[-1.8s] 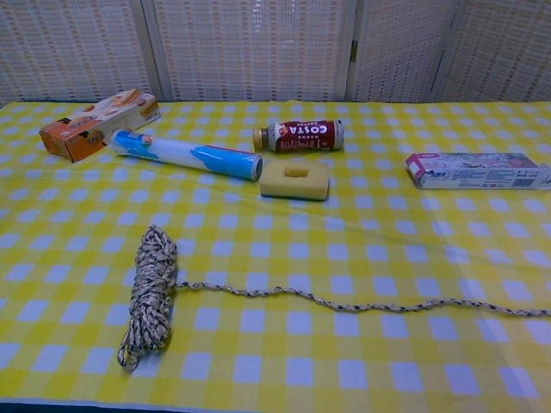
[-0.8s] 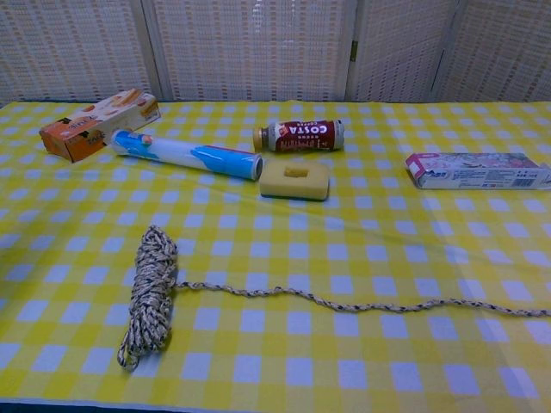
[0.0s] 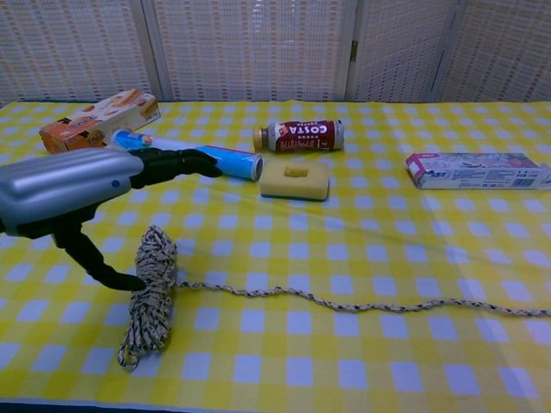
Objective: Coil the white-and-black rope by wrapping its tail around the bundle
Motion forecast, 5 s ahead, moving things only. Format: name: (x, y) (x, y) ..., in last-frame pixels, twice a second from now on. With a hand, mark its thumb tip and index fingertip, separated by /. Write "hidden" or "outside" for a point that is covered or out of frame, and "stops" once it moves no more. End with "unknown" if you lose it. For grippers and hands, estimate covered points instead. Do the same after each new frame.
white-and-black rope: (167, 294) (167, 294) (140, 291) (111, 286) (94, 278) (97, 269) (98, 265) (98, 268) (99, 266) (107, 247) (120, 215)
left robot hand: (144, 286)/(220, 174) (191, 314)/(261, 218) (154, 303)/(216, 213) (90, 308)/(146, 211) (49, 306)/(98, 209) (44, 288)/(81, 208) (44, 274)/(61, 228) (55, 284)/(68, 247) (64, 278)/(71, 247) (77, 255)/(79, 228) (90, 221)/(87, 196)

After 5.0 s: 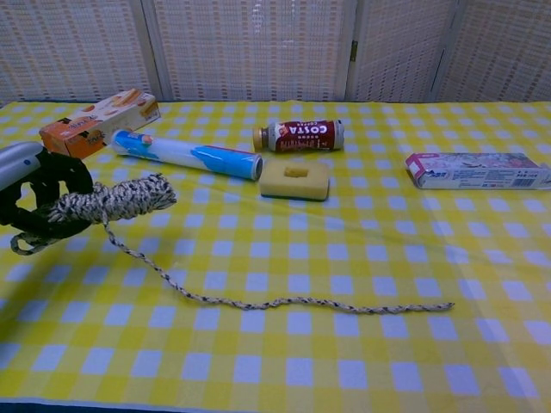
white-and-black rope: (120, 215) (122, 226) (122, 232) (120, 234) (117, 235) (115, 236) (121, 215) (150, 160) (195, 120) (241, 158) (232, 165)
left robot hand: (90, 221)/(87, 196) (91, 234)/(88, 208) (92, 241)/(89, 214) (91, 243)/(88, 216) (87, 245)/(85, 218) (86, 246)/(84, 219) (89, 225)/(84, 198) (122, 172)/(114, 143) (169, 140)/(164, 96) (216, 182)/(220, 143) (219, 186)/(219, 154)
right robot hand: outside (432, 296)/(412, 261) (412, 302)/(397, 279) (394, 311)/(384, 298) (389, 314)/(383, 305) (385, 313)/(382, 306) (389, 293)/(387, 286) (382, 224)/(379, 217) (350, 116)/(349, 109) outside outside

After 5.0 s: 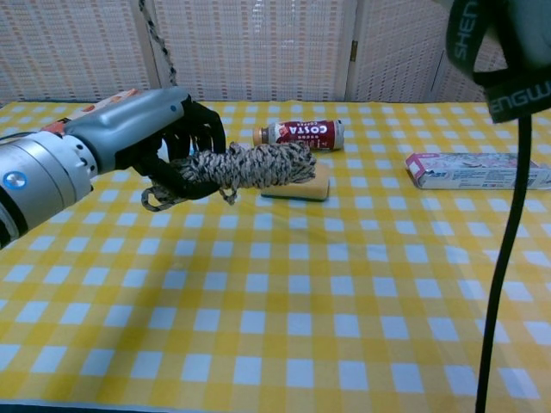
white-and-black rope: (232, 165) (193, 148) (184, 150) (184, 120) (176, 78) (162, 32) (161, 6) (204, 48) (238, 106) (228, 133) (206, 132)
left robot hand: (219, 186)/(219, 154) (183, 170)/(177, 141) (170, 173)/(163, 145) (175, 144)/(163, 116) (170, 101)/(152, 76) (160, 48)/(137, 28) (163, 14)/(142, 0) (192, 69)/(177, 29) (214, 131)/(210, 88) (205, 157)/(204, 120) (192, 151)/(185, 121)
right robot hand: outside outside outside (243, 52)/(243, 45) (285, 88)/(284, 80) (336, 134)/(335, 127) (348, 150)/(348, 144) (322, 127)/(322, 121) (281, 74)/(279, 68) (246, 47)/(246, 41) (226, 58)/(227, 51)

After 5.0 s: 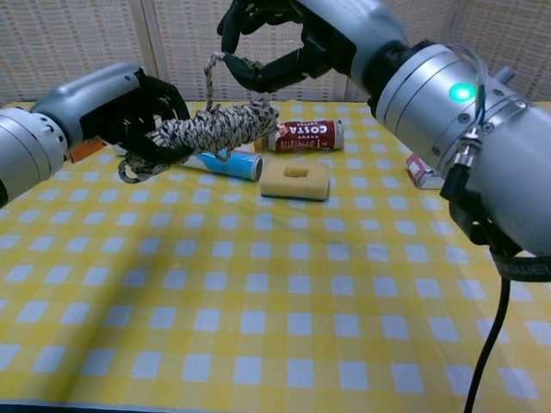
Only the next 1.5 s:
white-and-black rope: (206, 132) (183, 99) (166, 81) (149, 76)
left robot hand: (192, 151)/(185, 121) (172, 116)/(160, 86) (154, 97)/(142, 66) (137, 93)/(125, 61)
right robot hand: (226, 58)/(227, 51) (257, 106)/(239, 83) (319, 112)/(288, 48) (469, 117)/(434, 26)

